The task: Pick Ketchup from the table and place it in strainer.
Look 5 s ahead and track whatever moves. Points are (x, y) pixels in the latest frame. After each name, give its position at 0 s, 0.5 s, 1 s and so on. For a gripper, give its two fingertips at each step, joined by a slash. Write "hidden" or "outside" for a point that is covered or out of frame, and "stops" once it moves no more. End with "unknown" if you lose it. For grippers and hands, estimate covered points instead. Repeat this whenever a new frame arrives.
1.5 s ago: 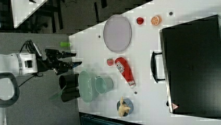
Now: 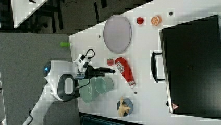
red ketchup bottle: (125, 71) (125, 71) (125, 70) (125, 70) (119, 69) (93, 67) (76, 74) (73, 78) (79, 80) (85, 81) (88, 82)
robot gripper: (110, 70)/(115, 72) (116, 70)/(121, 71) (122, 69)/(127, 71) (126, 69)/(131, 70) (121, 69)/(126, 70) (95, 65)/(99, 66) (77, 74)/(81, 74) (72, 78)/(76, 78) (76, 78)/(80, 79) (80, 79)/(83, 80) (80, 75)/(82, 80)

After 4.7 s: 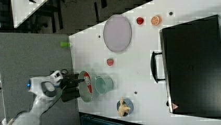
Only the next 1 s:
robot gripper: (82, 80)/(85, 80) (78, 72)/(81, 80) (74, 64)/(77, 80)

